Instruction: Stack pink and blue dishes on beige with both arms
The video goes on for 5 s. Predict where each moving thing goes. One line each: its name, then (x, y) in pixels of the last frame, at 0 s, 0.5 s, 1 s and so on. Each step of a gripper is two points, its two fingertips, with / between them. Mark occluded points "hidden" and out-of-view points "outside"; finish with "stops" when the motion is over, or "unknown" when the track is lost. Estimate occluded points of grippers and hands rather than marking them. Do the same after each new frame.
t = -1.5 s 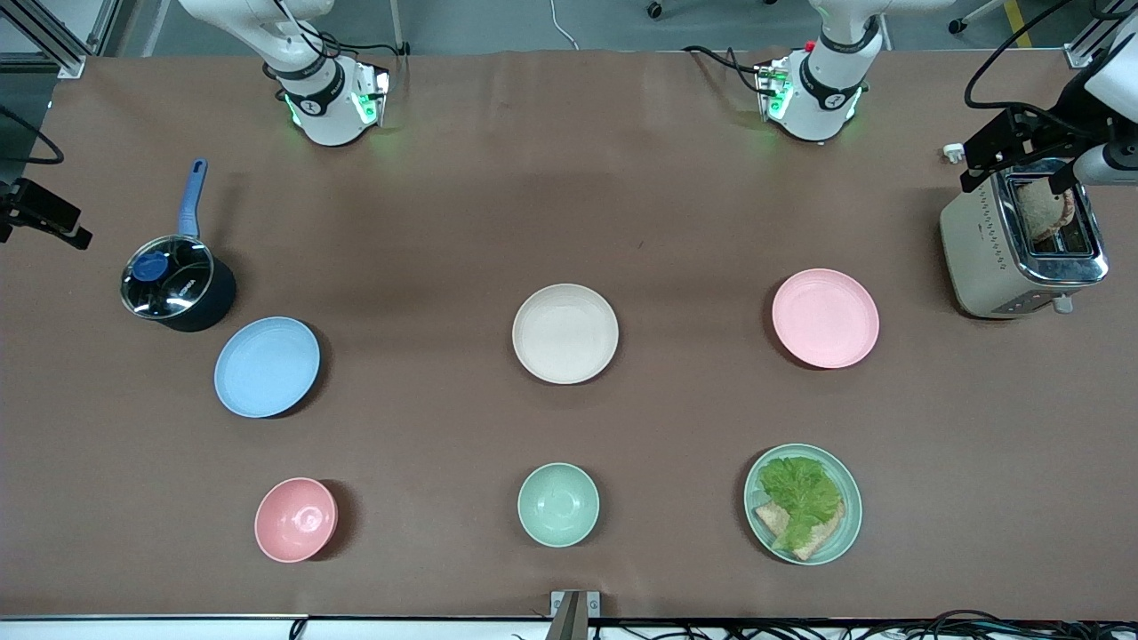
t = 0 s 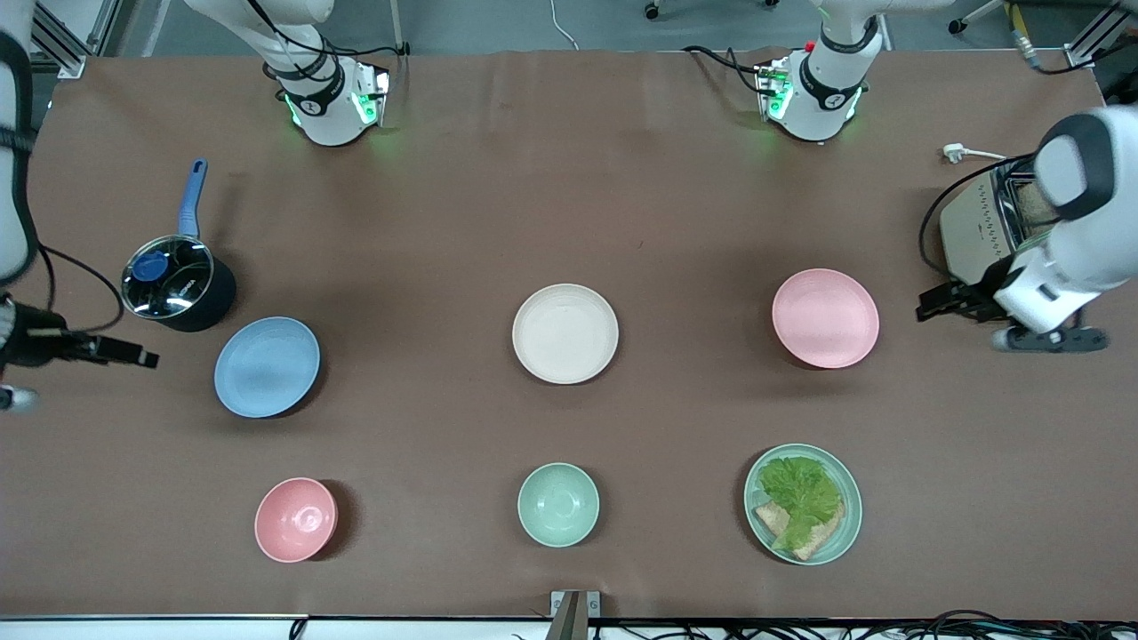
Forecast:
pink plate: (825, 318) (825, 318) (824, 319) (801, 321) (727, 323) (625, 324) (581, 331) (566, 331) stops
blue plate: (267, 366) (267, 366) (267, 366) (262, 370) (247, 382) (314, 391) (386, 369) (438, 336) (497, 324) (536, 320) (551, 323)
robot's left gripper: (923, 316)/(978, 317) (873, 322)/(917, 324) (853, 320)/(879, 318) (866, 323)/(871, 323) (796, 328)/(799, 328) (673, 320)/(676, 320) (626, 321)/(629, 321) (608, 313)/(619, 311) (642, 334)/(691, 327) (761, 337)/(822, 337) (930, 273)/(1006, 277)
robot's right gripper: (109, 357)/(154, 361) (166, 385)/(199, 381) (205, 374)/(227, 372) (217, 373)/(220, 373) (189, 376)/(190, 376) (253, 381)/(255, 381) (326, 360)/(328, 360) (382, 325)/(384, 325) (441, 319)/(443, 319) (489, 312)/(491, 312) (503, 313)/(505, 314)

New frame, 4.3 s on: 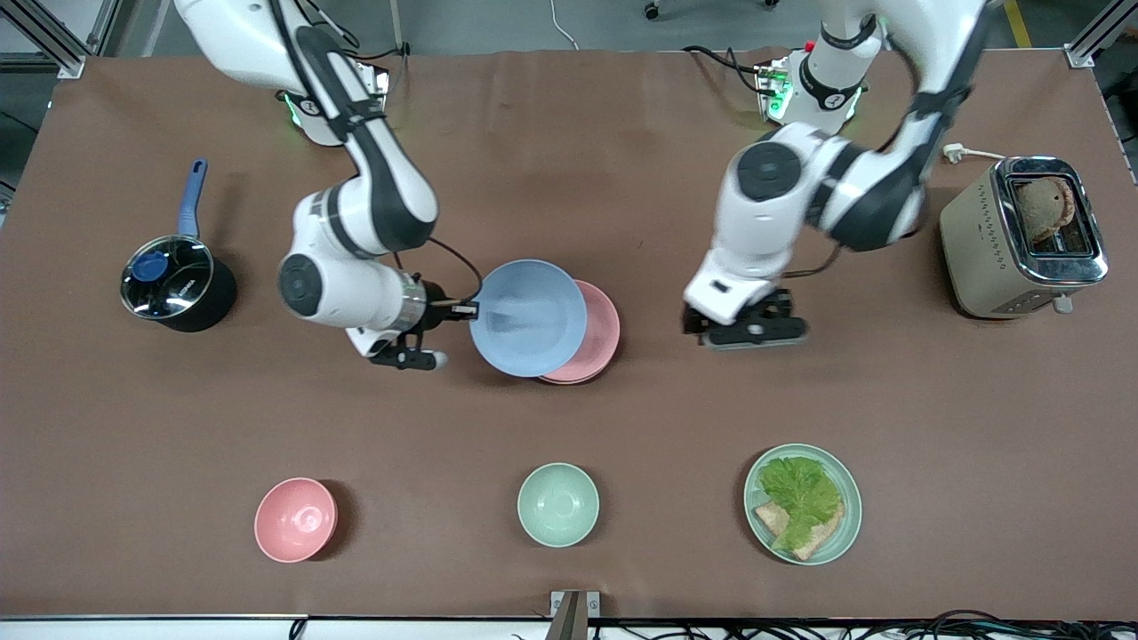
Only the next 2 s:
blue plate: (528, 318) (544, 322) (559, 325) stops
robot's left gripper: (703, 341)/(759, 336) (848, 309)/(915, 313) (1001, 245)/(1086, 245) (1029, 191)/(1118, 191) (1052, 191)/outside
robot's right gripper: (474, 313)/(476, 313) (498, 314)/(500, 314) (503, 312)/(514, 313) (437, 327)/(481, 329) (248, 291)/(313, 298)

